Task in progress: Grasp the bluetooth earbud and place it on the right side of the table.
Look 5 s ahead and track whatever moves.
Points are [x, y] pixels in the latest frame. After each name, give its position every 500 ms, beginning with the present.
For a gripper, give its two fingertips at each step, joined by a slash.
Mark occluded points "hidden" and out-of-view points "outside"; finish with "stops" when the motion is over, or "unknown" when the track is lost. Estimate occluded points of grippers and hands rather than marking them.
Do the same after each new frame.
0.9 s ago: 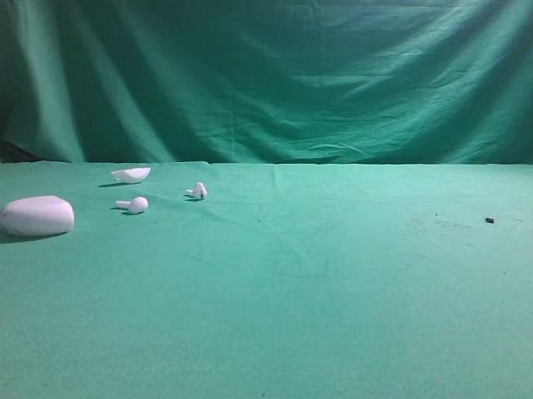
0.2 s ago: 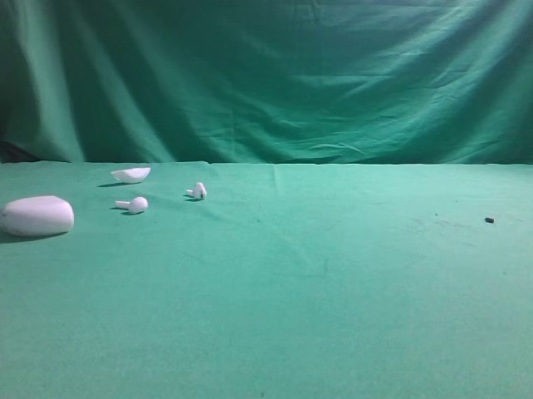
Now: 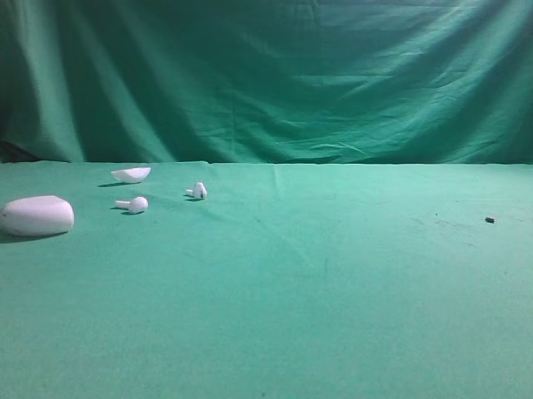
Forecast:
white bluetooth earbud: [197, 191] [197, 191] [197, 191] [197, 191] [197, 191] [197, 191] [197, 191] [198, 185] [254, 59] [374, 9] hidden
black robot gripper: outside outside outside [382, 35]/[395, 37] [271, 100]/[295, 100] [200, 166]/[235, 162] [179, 197]/[214, 193] [190, 193]/[204, 190] [247, 62]/[263, 63] [372, 9]/[390, 10] [498, 108]/[505, 109]

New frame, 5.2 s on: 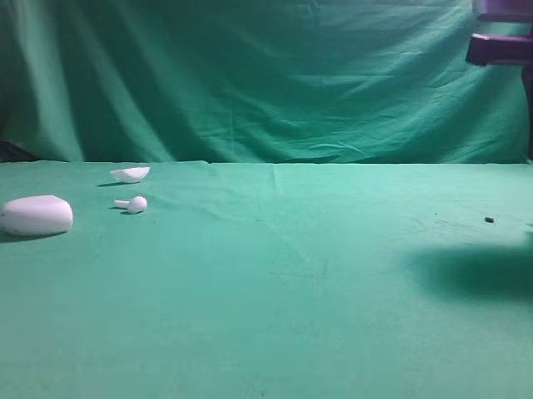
black robot gripper: [531, 161]/[531, 161] [527, 186]/[531, 186] [519, 202]/[531, 201] [511, 219]/[531, 217] [520, 120]/[531, 118] outside outside outside outside outside outside

